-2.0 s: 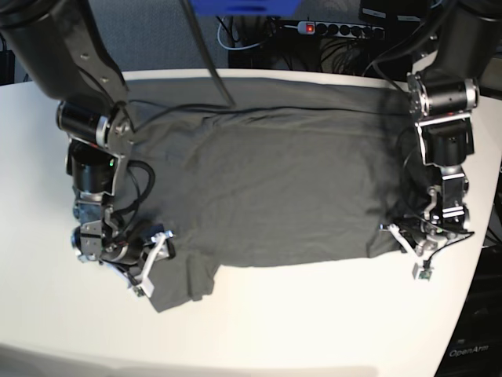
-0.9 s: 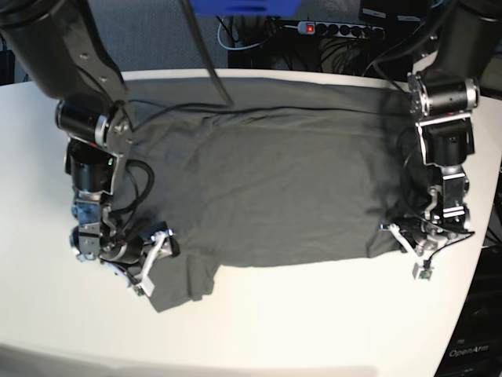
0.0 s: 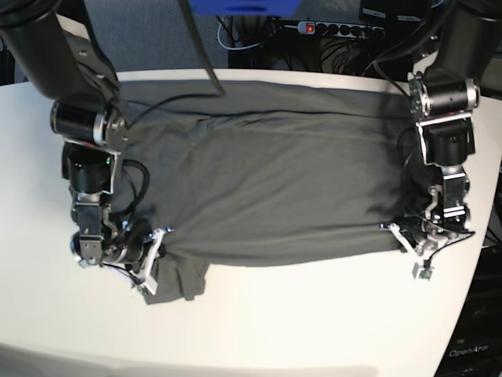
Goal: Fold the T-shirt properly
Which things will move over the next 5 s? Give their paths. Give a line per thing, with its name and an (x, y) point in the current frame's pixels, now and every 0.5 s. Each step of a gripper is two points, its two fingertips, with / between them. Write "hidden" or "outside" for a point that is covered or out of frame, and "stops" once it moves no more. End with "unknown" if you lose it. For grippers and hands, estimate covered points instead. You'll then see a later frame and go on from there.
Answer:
dark grey T-shirt: (258, 178) (257, 178) (247, 172) (221, 169) (216, 169) stops
left gripper: (164, 250)/(161, 243) (164, 248)/(161, 242) (148, 234)/(146, 228) (122, 214)/(121, 209) (111, 200)/(109, 195) (115, 202)/(113, 197) stops
right gripper: (388, 230)/(390, 225) (389, 229)/(391, 224) (397, 230)/(399, 225) (418, 228)/(420, 222) (416, 223)/(418, 219) (400, 248)/(402, 239) (390, 268)/(393, 241) (381, 269)/(383, 242) (362, 270)/(362, 242) (361, 268)/(359, 239) (351, 272)/(349, 243)

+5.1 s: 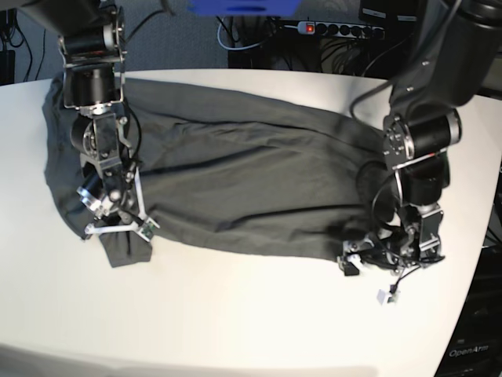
dark grey T-shirt: (216, 169) (215, 167) (215, 165) (214, 163) (212, 158) (210, 151) (207, 143) (205, 139) (203, 136) (200, 138) (199, 138)
left gripper: (117, 203)/(115, 199) (117, 203)/(116, 199) (118, 203)/(116, 199) (118, 203)/(117, 199) (118, 195)/(117, 190) (116, 186)/(114, 181) (113, 172)/(111, 167) (110, 163)/(109, 158) (105, 157)/(103, 152) (99, 153)/(98, 148) (99, 142)/(97, 137)
right gripper: (349, 273)/(347, 243) (353, 263)/(353, 242) (357, 254)/(358, 241) (362, 245)/(363, 240) (367, 237)/(369, 231) (374, 219)/(376, 214) (384, 197)/(386, 191) (393, 181)/(394, 174) (394, 180)/(396, 174) (401, 181)/(403, 175) (411, 188)/(412, 182)

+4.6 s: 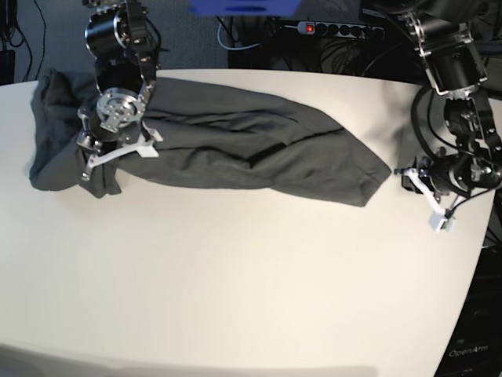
left gripper: (98, 152)/(96, 148) (99, 140)/(97, 135) (100, 126)/(99, 121) (105, 117)/(104, 112) (109, 115)/(108, 110) stops
right gripper: (403, 181)/(405, 175) (412, 190)/(414, 184) (422, 194)/(424, 189) (430, 194)/(431, 188) (395, 205)/(403, 194) (356, 208)/(372, 190) (342, 195)/(363, 174) (329, 191)/(353, 169) (335, 185)/(359, 164) (337, 179)/(359, 159) (334, 180)/(354, 159)

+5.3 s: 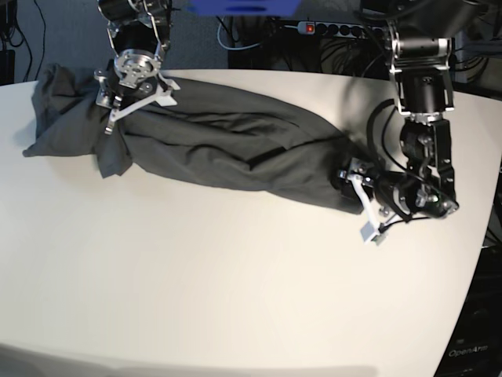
right gripper: (333, 183)/(353, 163) (329, 185)/(350, 165) (329, 188)/(351, 167) (329, 191)/(352, 170) (329, 193)/(353, 172) (338, 197)/(360, 176) (347, 201)/(368, 181) (356, 204)/(375, 185) (345, 201)/(366, 182) (334, 198)/(357, 180) (323, 196)/(347, 177)

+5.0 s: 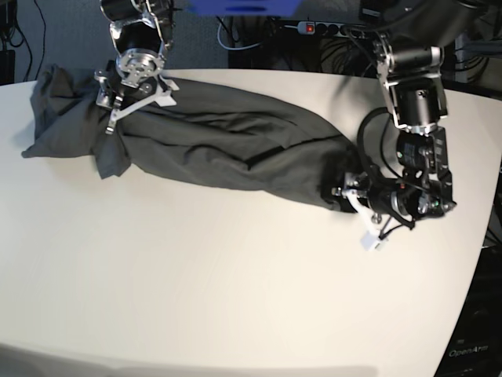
left gripper: (110, 117)/(108, 112) (110, 117)/(108, 112) (110, 117)/(108, 112) (109, 118)/(108, 113) (107, 120)/(106, 115) (104, 122)/(109, 88) (97, 124)/(106, 75) (85, 130)/(97, 77) (72, 165)/(89, 106) (82, 152)/(89, 126) (84, 152)/(90, 132)
right gripper: (323, 196)/(347, 177) (327, 197)/(347, 180) (340, 196)/(349, 187) (357, 205)/(364, 197) (363, 214)/(370, 207) (361, 223)/(370, 211) (325, 214)/(345, 198) (314, 203)/(337, 185) (311, 197)/(336, 181) (330, 195)/(338, 186) (337, 201)/(344, 193)

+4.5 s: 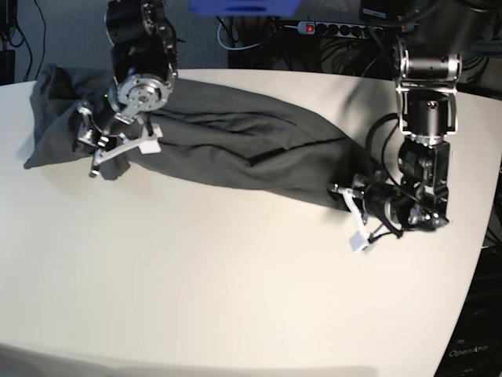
dark grey T-shirt: (199, 138) (206, 142) (212, 147) (219, 150) (227, 150) (232, 148) stops
left gripper: (82, 152)/(89, 126) (84, 152)/(90, 132) (86, 152)/(90, 137) (88, 151)/(90, 142) (90, 152)/(93, 143) (94, 170)/(98, 152) (98, 204)/(107, 165) (100, 242)/(117, 186) (93, 272)/(104, 220) (72, 232)/(90, 199) (130, 202)/(132, 170)
right gripper: (330, 195)/(338, 186) (337, 201)/(344, 193) (343, 207)/(349, 200) (351, 210)/(357, 204) (366, 202)/(371, 195) (376, 194)/(381, 188) (378, 191)/(384, 185) stops

